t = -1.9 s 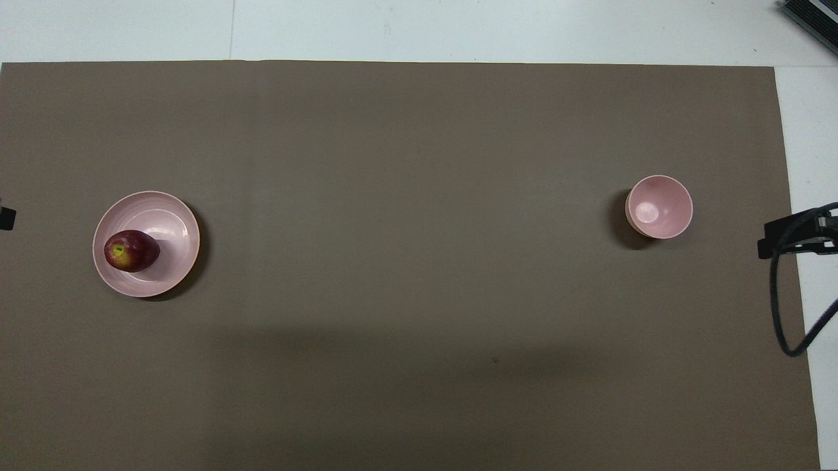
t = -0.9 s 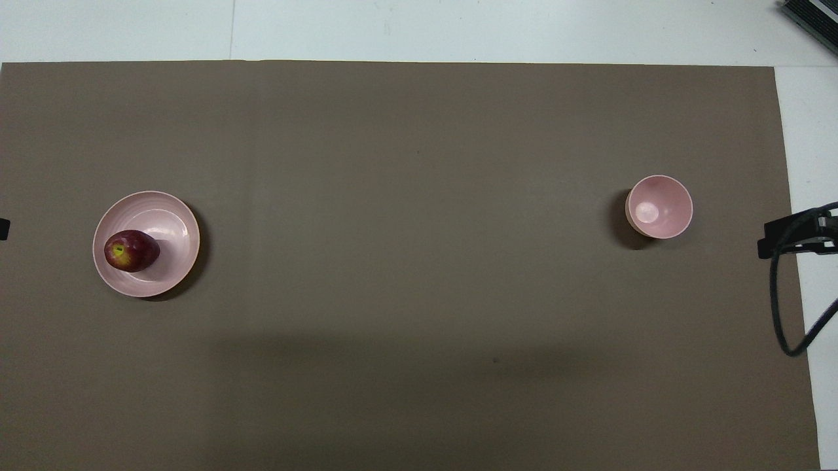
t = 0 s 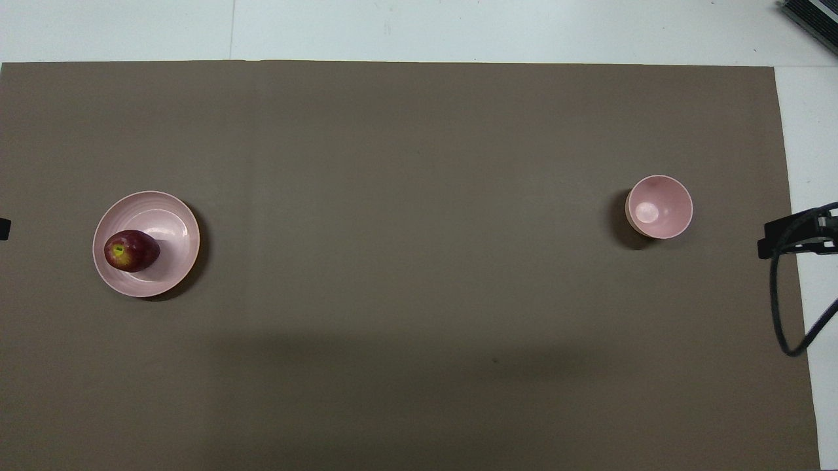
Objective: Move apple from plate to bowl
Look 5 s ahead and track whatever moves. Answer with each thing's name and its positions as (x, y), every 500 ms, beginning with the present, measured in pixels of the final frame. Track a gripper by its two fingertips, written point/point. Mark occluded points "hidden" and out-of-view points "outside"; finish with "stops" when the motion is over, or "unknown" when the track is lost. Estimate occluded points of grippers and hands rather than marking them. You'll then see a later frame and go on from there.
robot's left gripper: outside outside outside outside (12, 214)/outside (63, 210)/outside (91, 217)/(31, 214) (108, 226)/(56, 225) (129, 233)/(81, 233) (147, 244)/(104, 245) (142, 241)/(104, 241)

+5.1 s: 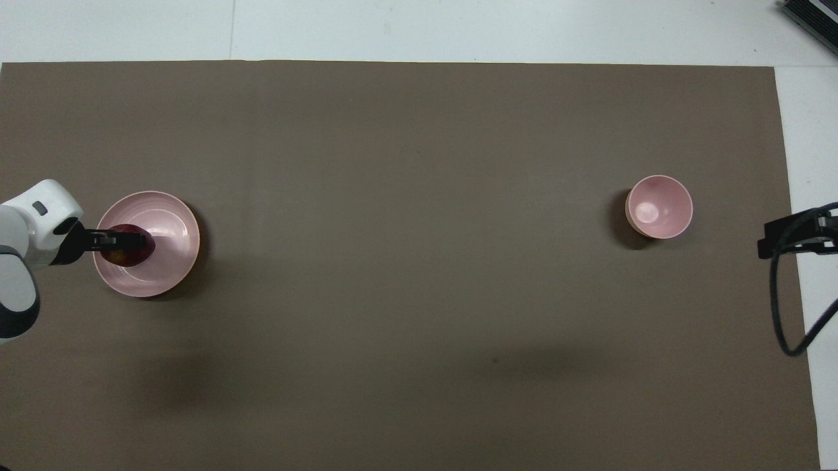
red apple: (127, 245) (117, 236) (129, 228) (191, 223) (258, 229) (298, 230) (341, 247) (369, 263) (382, 250) (385, 225) (407, 235)
robot's left gripper: (140, 239)/(102, 239) (128, 230)/(88, 229) (139, 224)/(99, 220) (204, 216)/(165, 214) (274, 222)/(238, 222) (303, 218)/(272, 223) (346, 233)/(315, 238) (383, 264)/(350, 266) (392, 240)/(359, 246) (391, 211)/(358, 219) (419, 223)/(385, 232)
robot's right gripper: outside/(767, 251) outside/(767, 251) outside/(767, 251) outside/(767, 251) outside/(822, 253) (816, 267)/(743, 251) (640, 265)/(593, 223) (504, 245)/(483, 189) (443, 255)/(432, 197) (423, 267)/(416, 207) (402, 265)/(398, 205)

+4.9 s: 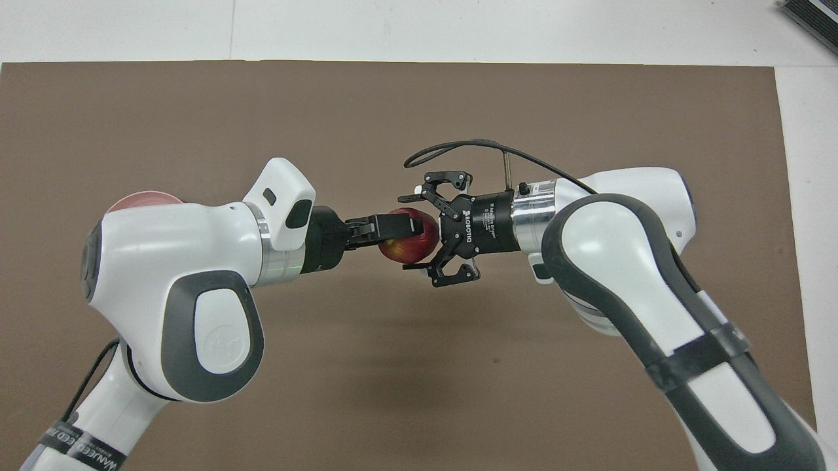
red apple: (407, 235) (410, 234) (416, 228) (460, 210) (513, 203) (585, 199) (663, 193) (692, 183) (709, 174) (695, 178) (668, 194)
robot's left gripper: (418, 222)/(384, 231) (420, 222)/(385, 230) (421, 221)/(379, 232) (360, 218)/(315, 222) (260, 220)/(207, 215) (155, 186)/(84, 178) (95, 211)/(14, 200) (37, 220)/outside (45, 219)/outside (39, 223)/outside (33, 226)/outside
robot's right gripper: (406, 264)/(401, 203) (398, 261)/(395, 212) (403, 254)/(400, 205) (450, 232)/(444, 182) (509, 225)/(493, 182) (591, 213)/(562, 182) (677, 198)/(638, 180) (726, 179)/(681, 171) (732, 173)/(687, 168) (722, 172)/(679, 168) (687, 190)/(648, 185)

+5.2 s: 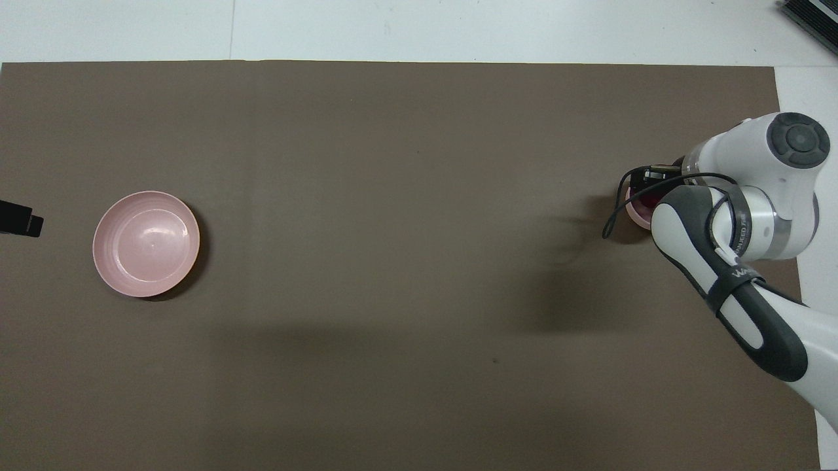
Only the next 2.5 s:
robot's right gripper: (678, 190)/(640, 185) (699, 190)/(648, 184) (738, 201)/(679, 196) (760, 232)/(693, 226) (794, 234)/(721, 226) (789, 231)/(717, 223)

